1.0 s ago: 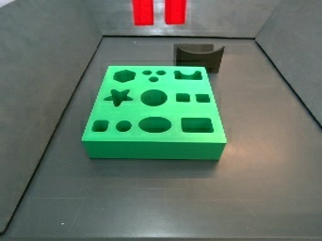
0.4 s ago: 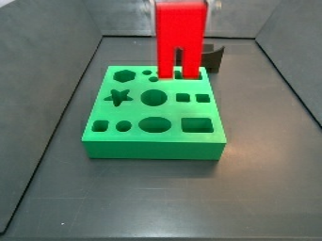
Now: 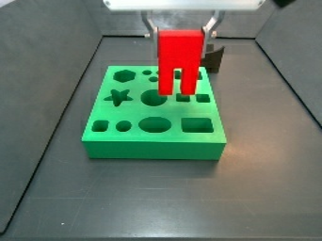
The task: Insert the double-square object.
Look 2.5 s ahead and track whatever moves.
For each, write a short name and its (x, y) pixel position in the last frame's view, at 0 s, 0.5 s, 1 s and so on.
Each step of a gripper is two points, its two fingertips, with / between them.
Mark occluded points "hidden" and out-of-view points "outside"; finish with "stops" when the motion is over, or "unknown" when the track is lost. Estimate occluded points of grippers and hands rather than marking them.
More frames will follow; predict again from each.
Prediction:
red double-square peg: (180, 59) (177, 71) (181, 69) (193, 69) (201, 72) (204, 75)
green shape-sorting board: (155, 113) (155, 113) (158, 112) (161, 112) stops
robot gripper: (156, 57)/(202, 57) (156, 69)/(198, 69) (159, 67)/(202, 67) (172, 67)/(214, 66) (181, 71)/(222, 70) (184, 74)/(224, 74)

